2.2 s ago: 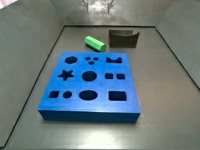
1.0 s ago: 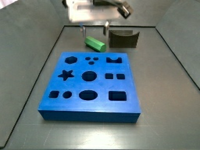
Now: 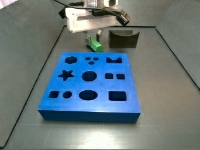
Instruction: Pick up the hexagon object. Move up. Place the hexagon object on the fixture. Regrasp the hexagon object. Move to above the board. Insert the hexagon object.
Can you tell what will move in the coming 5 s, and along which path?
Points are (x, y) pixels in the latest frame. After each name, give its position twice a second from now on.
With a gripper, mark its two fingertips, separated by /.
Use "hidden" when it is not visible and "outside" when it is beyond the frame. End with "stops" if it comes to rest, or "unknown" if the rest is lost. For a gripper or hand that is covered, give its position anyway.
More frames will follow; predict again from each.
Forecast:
green hexagonal peg: (94, 44) (95, 44) (95, 41) (97, 36) (97, 27) (97, 14) (101, 3) (107, 0) (111, 1) (116, 1) (121, 2)
gripper: (98, 43)/(91, 45) (98, 42)/(91, 44) (100, 41)/(92, 43) (100, 34)/(93, 36) (101, 25)/(93, 27) (101, 12)/(92, 13) outside outside outside (121, 2)/(111, 1) (126, 2)/(117, 2)

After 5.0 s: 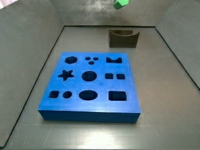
green hexagonal peg: (121, 2) (122, 11) (122, 21) (123, 28) (124, 31) stops
gripper: (126, 2)/(117, 2) (129, 5)/(120, 5) (128, 21)/(119, 21) (128, 32)/(120, 32) (132, 33)/(115, 32) (135, 21)/(117, 20) (138, 8)/(118, 6) (142, 1)/outside (143, 2)/outside (142, 1)/outside outside

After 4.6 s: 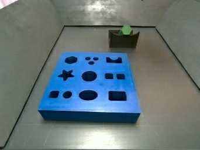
green hexagonal peg: (125, 31) (125, 31) (125, 31) (125, 31) (125, 31) (125, 31) (125, 31) (125, 30) (123, 21) (121, 3) hidden
gripper: (141, 1)/outside outside outside outside (134, 14)/(114, 14) (132, 26)/(114, 26) (132, 33)/(114, 34) (127, 33)/(119, 33) (127, 21)/(118, 22) (127, 3)/(117, 4) outside

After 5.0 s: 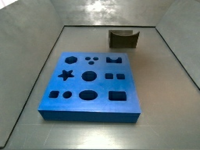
green hexagonal peg: hidden hidden hidden hidden hidden hidden (79, 6) (79, 18) (80, 33) (74, 42) (68, 45)
gripper: outside outside outside outside outside outside outside (88, 13)/(73, 10) (90, 33)/(78, 29) (82, 44)/(71, 41) (74, 46)/(64, 41)

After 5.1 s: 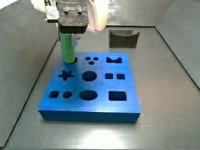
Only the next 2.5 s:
green hexagonal peg: (67, 46) (70, 49) (67, 51) (61, 57) (62, 58) (62, 58)
blue board with shaped holes: (90, 85) (90, 90) (86, 91) (77, 92) (79, 89) (80, 87)
gripper: (74, 46)/(64, 42) (77, 50)/(67, 46) (73, 53)/(64, 49) (67, 59)/(59, 56) (71, 58)/(62, 55) (67, 59)/(58, 56)

